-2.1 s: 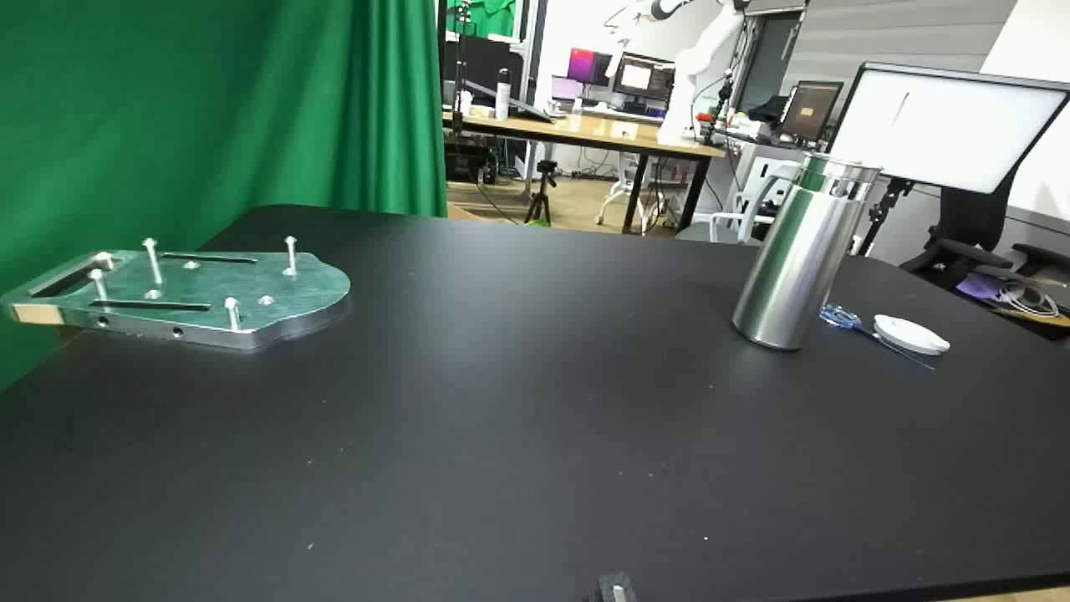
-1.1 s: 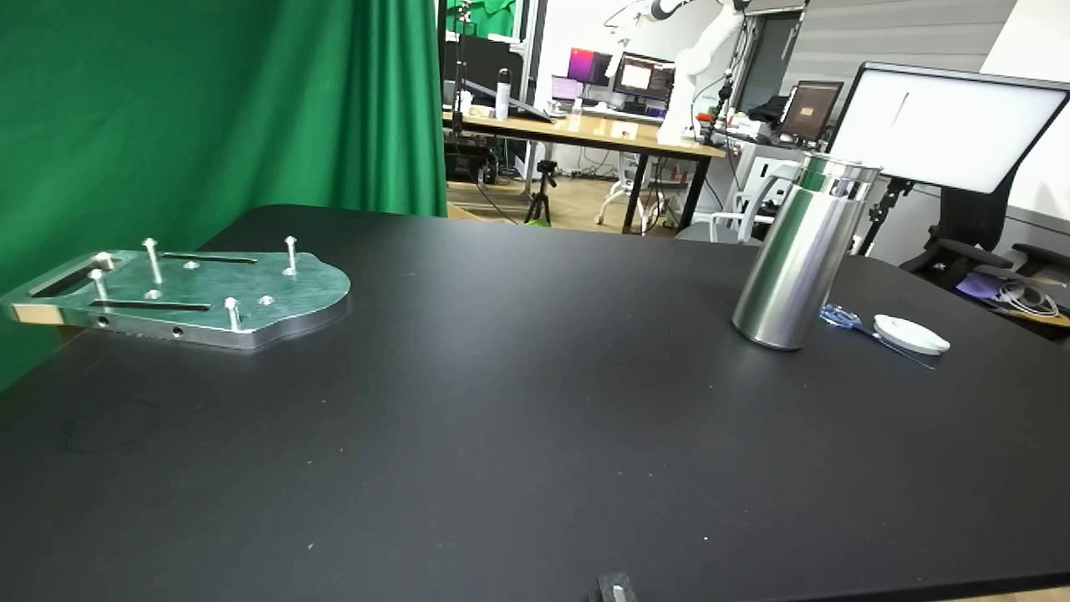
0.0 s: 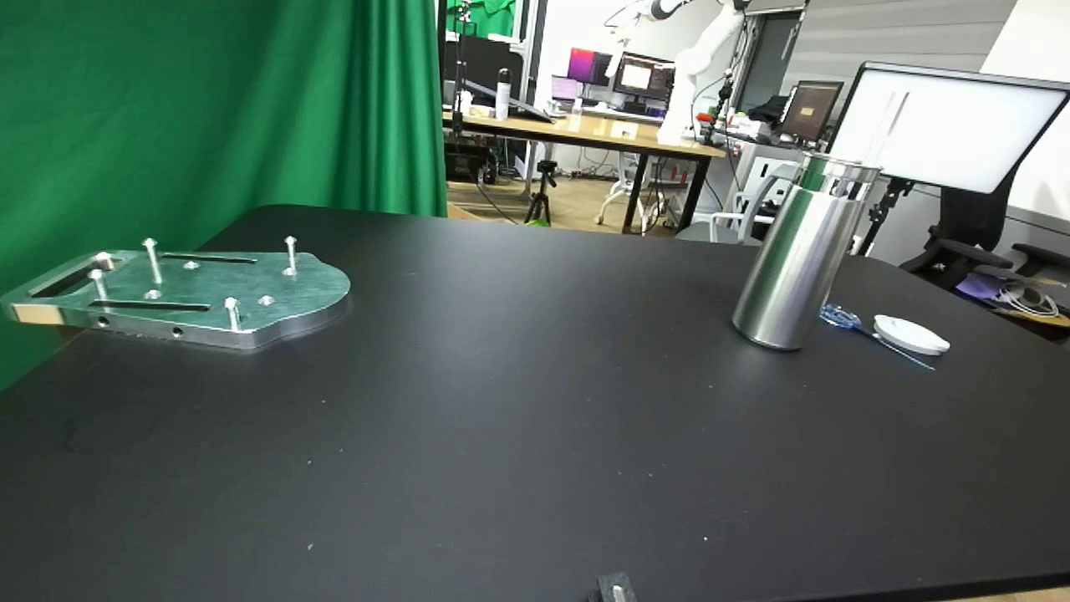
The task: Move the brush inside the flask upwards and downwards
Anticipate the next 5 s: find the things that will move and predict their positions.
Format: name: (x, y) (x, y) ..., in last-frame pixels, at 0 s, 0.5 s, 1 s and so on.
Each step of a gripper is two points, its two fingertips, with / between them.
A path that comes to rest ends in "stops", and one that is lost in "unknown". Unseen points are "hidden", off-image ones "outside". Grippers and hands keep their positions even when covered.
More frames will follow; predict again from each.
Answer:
gripper: outside outside (983, 31)/(889, 15) (975, 75)/(893, 53) (942, 112)/(868, 85) (911, 128)/(840, 101) (908, 136)/(834, 111) (908, 136)/(834, 111) (916, 151)/(839, 128) (904, 163)/(847, 145) (881, 160)/(862, 154)

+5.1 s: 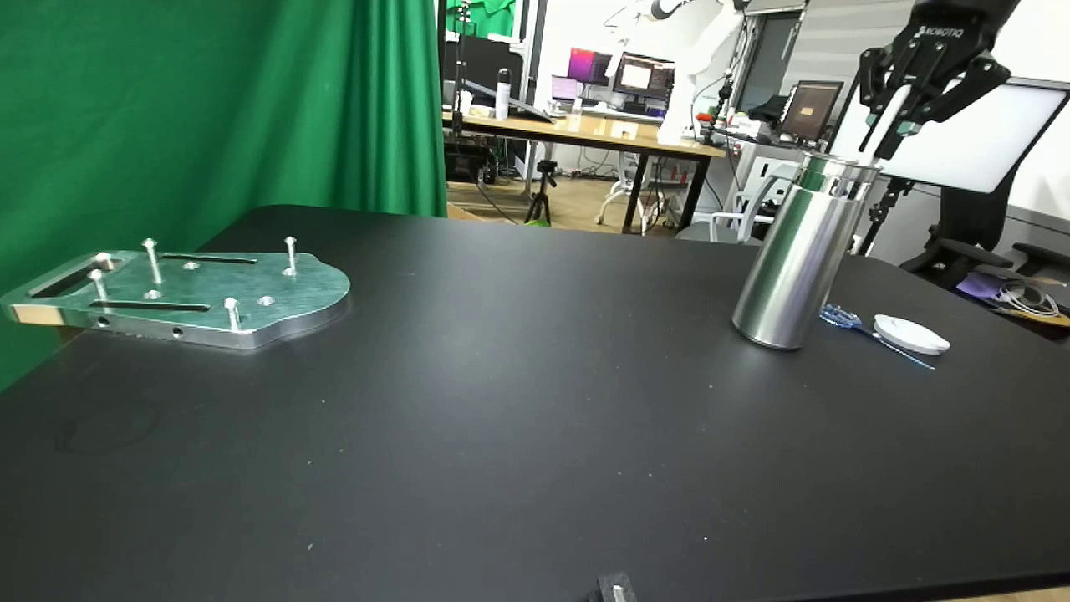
white bottle brush: (839, 194) (858, 156) (878, 101) (881, 87) (870, 136) (860, 186) (873, 143) (894, 85) (883, 138) (872, 192) (887, 142)
stainless steel flask: (802, 252) (802, 252) (802, 252) (806, 253) (817, 255) (829, 257) (829, 257) (824, 255) (828, 256) (845, 262) (846, 263)
gripper: (879, 158)/(865, 154) (900, 122)/(887, 119) (937, 36)/(922, 34) (950, 19)/(934, 17) (921, 120)/(907, 118) (899, 163)/(886, 161) (920, 80)/(905, 79) outside (937, 89)/(922, 88) (916, 156)/(902, 155) (925, 106)/(911, 104)

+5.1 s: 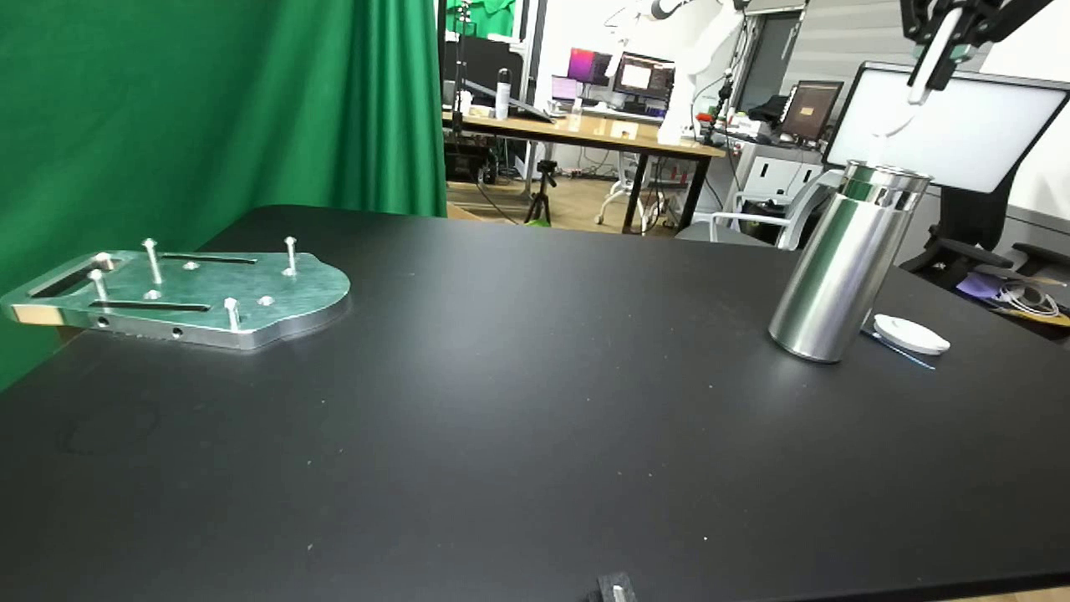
white bottle brush: (889, 134) (883, 153) (876, 173) (871, 188) (890, 147) (910, 106) (892, 143) (875, 176) (909, 82) (900, 113) (871, 183)
stainless steel flask: (846, 263) (843, 262) (840, 261) (837, 261) (835, 260) (833, 259) (833, 260) (834, 261) (831, 259) stops
gripper: (930, 91)/(916, 90) (961, 21)/(945, 20) (931, 102)/(917, 101) (912, 145)/(900, 143) (947, 58)/(933, 56) (957, 35)/(942, 34) (920, 140)/(907, 138) (921, 132)/(908, 130) (967, 20)/(952, 19) (953, 53)/(938, 51) (915, 152)/(902, 150)

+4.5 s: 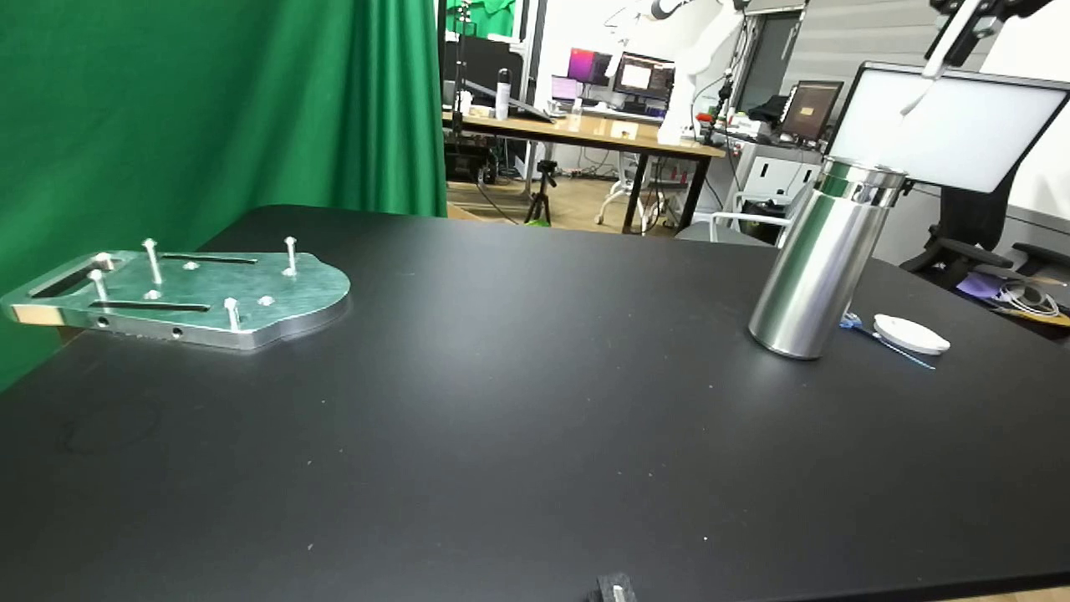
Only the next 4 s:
white bottle brush: (899, 115) (869, 188) (875, 154) (881, 127) (876, 138) (872, 149) (866, 178) (863, 202) (865, 212)
gripper: (950, 61)/(935, 59) (914, 155)/(901, 153) (915, 133)/(902, 131) (946, 21)/(931, 19) outside (926, 77)/(910, 75) (915, 139)/(901, 137) (921, 152)/(892, 149) (972, 92)/(895, 85)

